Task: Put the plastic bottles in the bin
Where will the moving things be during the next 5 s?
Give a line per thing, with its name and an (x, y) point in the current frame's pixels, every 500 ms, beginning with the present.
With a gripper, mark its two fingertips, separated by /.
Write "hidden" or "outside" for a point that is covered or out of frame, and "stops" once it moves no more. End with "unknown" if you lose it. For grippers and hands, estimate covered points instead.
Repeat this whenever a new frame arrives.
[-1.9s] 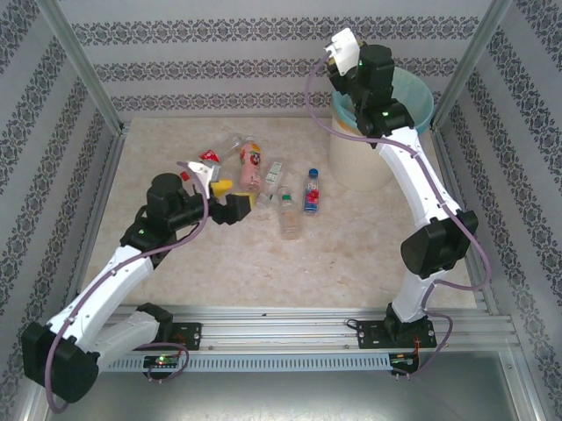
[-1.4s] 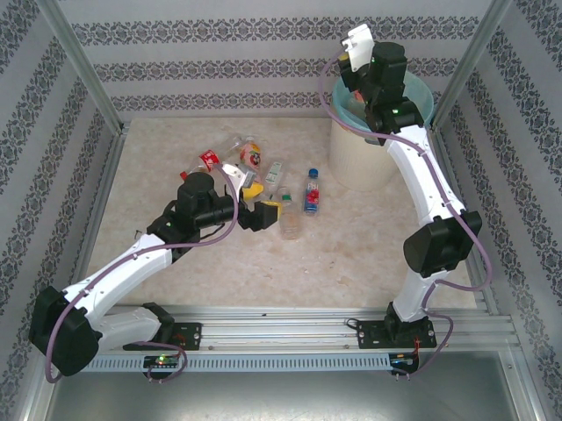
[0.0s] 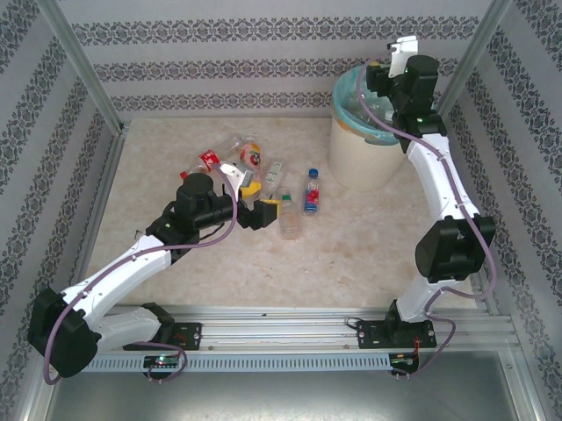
clear square bottle with green neck band: (288, 214) (288, 214) (288, 214) (288, 214) (288, 214) hidden hidden (270, 178) (282, 175) (296, 193) (294, 203)
robot's left gripper: (262, 187)/(281, 203) (261, 186)/(280, 203) (257, 180)/(282, 186) (274, 212)/(300, 217) (277, 218)/(302, 224) (275, 227)/(295, 231) (274, 229)/(292, 233) (260, 207)/(278, 211) (272, 185)/(286, 199) (292, 201)/(295, 224) (293, 209)/(293, 233)
robot's right gripper: (376, 64)/(405, 60) (368, 75)/(386, 73) (369, 65)/(392, 62) (366, 121)/(393, 113) (372, 142)/(399, 137) (366, 141)/(393, 136) (364, 141)/(391, 135) (350, 142)/(376, 134) (332, 162)/(353, 140) (307, 186)/(317, 153) (298, 191)/(298, 164)

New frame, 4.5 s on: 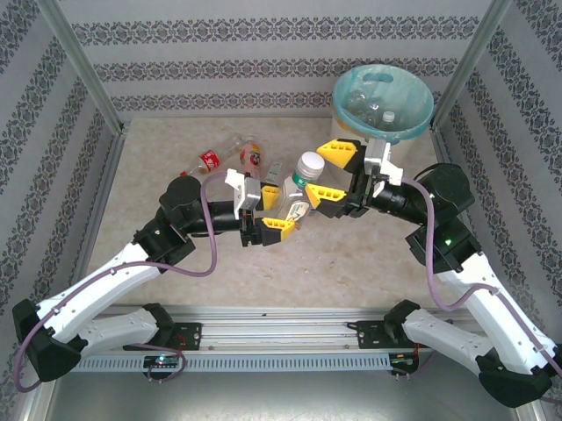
clear square bottle with green neck band: (296, 193) (294, 203) (295, 207) (309, 193) (343, 154) (377, 114) (392, 104) (395, 114) (395, 118) hidden hidden
robot's left gripper: (292, 201)/(295, 223) (293, 209)/(293, 233) (291, 210)/(290, 235) (265, 185)/(279, 229) (229, 168)/(258, 201) (238, 170)/(267, 197) (233, 178)/(263, 200) (231, 178)/(262, 198) (230, 177)/(261, 197) (228, 178)/(261, 194) (246, 181)/(272, 187)
robot's right gripper: (307, 186)/(317, 153) (298, 191)/(299, 164) (296, 194)/(294, 173) (300, 192)/(300, 171) (316, 143)/(329, 127) (382, 63)/(400, 58) (397, 68)/(412, 66) (398, 87)/(415, 86) (400, 85)/(415, 84) (396, 88)/(408, 87) (378, 87)/(397, 85)

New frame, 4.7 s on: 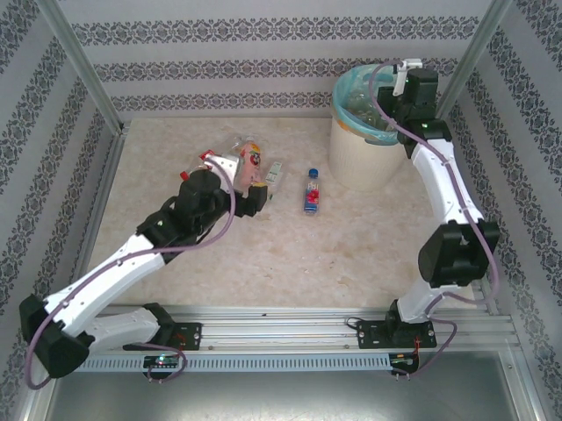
blue-capped bottle: (312, 192) (312, 192) (312, 192) (312, 192) (309, 189) (300, 188) (282, 181) (270, 185) (264, 190) (260, 190) (258, 190)
robot's left gripper: (230, 174)/(262, 185) (259, 185)/(284, 188) (293, 192)/(317, 197) (296, 199)/(318, 206) (297, 204)/(312, 210) (285, 204)/(300, 210) (273, 198)/(286, 210) (263, 195)/(274, 210) (261, 202)/(270, 218) (256, 201)/(267, 218) (255, 199)/(265, 216)
robot's right gripper: (386, 90)/(399, 90) (371, 116)/(392, 112) (381, 163)/(402, 159) (383, 163)/(405, 159) (383, 162)/(405, 160) (373, 158)/(393, 156) (308, 157)/(322, 148) (274, 150)/(281, 138) (261, 163)/(265, 149) (260, 165)/(262, 157) (258, 171)/(260, 161)

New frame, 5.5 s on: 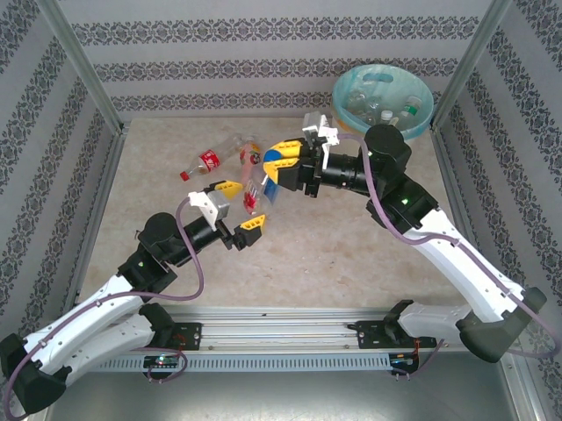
blue-capped bottle: (262, 184) (299, 142) (384, 86) (398, 111) hidden hidden hidden (391, 121) hidden hidden (391, 121)
robot's left gripper: (243, 188)/(265, 215) (238, 183)/(263, 209) (250, 183)/(274, 207) (260, 176)/(284, 197) (258, 179)/(283, 198) (256, 179)/(281, 198) (254, 178)/(280, 196) (254, 178)/(280, 196) (245, 169)/(274, 180) (250, 179)/(276, 182) (258, 187)/(277, 188)
robot's right gripper: (265, 165)/(268, 156) (301, 122)/(309, 115) (383, 60)/(395, 58) (396, 79)/(406, 78) (388, 101)/(397, 101) (391, 105)/(399, 105) (386, 105)/(402, 106) (384, 75)/(400, 75) (353, 86)/(371, 83) (314, 154)/(332, 145) (321, 154)/(340, 146)

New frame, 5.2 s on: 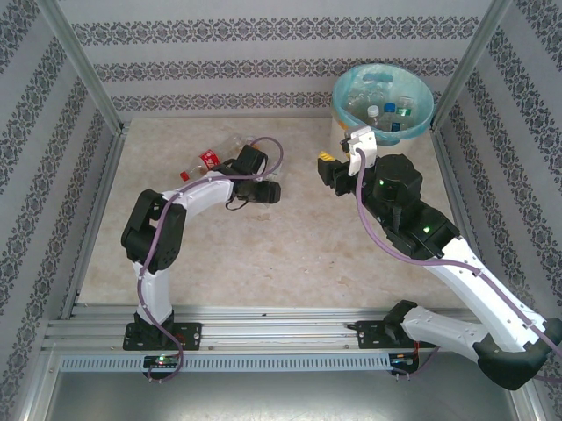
clear bottle with white and green label: (272, 182) (272, 182) (271, 182) (274, 175) (276, 166) (282, 166) (284, 167) (278, 162) (275, 161) (286, 153) (327, 117)
robot's left gripper: (256, 194)/(275, 196) (256, 203)/(272, 205) (262, 206)/(272, 209) (266, 206)/(275, 210) (263, 193)/(272, 200) (272, 190)/(279, 199) (276, 194)/(281, 204) (266, 188)/(273, 197) (264, 186)/(271, 196) (261, 183)/(275, 200) (241, 170)/(268, 192)
robot's right gripper: (322, 154)/(341, 146) (321, 153)/(340, 145) (321, 153)/(340, 145) (321, 152)/(341, 144) (325, 150)/(344, 142) (311, 158)/(331, 145) (283, 157)/(304, 139) (281, 149)/(304, 138) (270, 152)/(292, 143) (270, 148)/(282, 144) (330, 90)/(349, 85)

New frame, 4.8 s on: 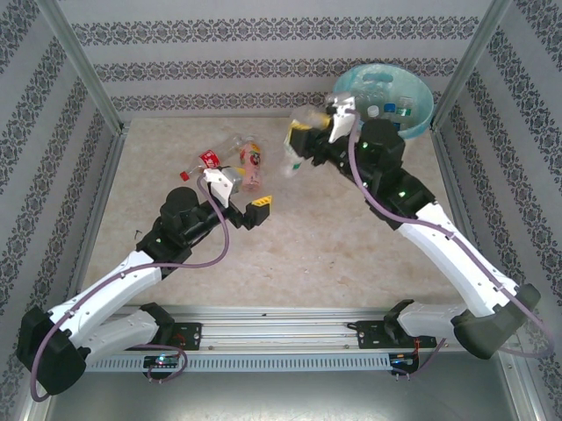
clear bottle with white and green label: (301, 138) (365, 87) (369, 93) (372, 98) (375, 99) (377, 100) (378, 99) (378, 98) stops
robot's left gripper: (246, 173)/(271, 197) (235, 171)/(264, 189) (227, 180)/(258, 190) (227, 182)/(258, 191) (227, 184)/(257, 193) (227, 185)/(258, 193) (226, 184)/(256, 192) (223, 184)/(254, 192) (224, 185)/(255, 193) (225, 185)/(256, 193) (223, 163)/(253, 164)
robot's right gripper: (291, 126)/(306, 120) (362, 64)/(381, 62) (363, 75)/(382, 73) (371, 86)/(389, 85) (383, 106)/(400, 106) (373, 104)/(399, 104) (376, 79)/(392, 78) (374, 101)/(383, 101) (377, 104)/(384, 104) (376, 101)/(394, 102) (381, 78)/(404, 79)

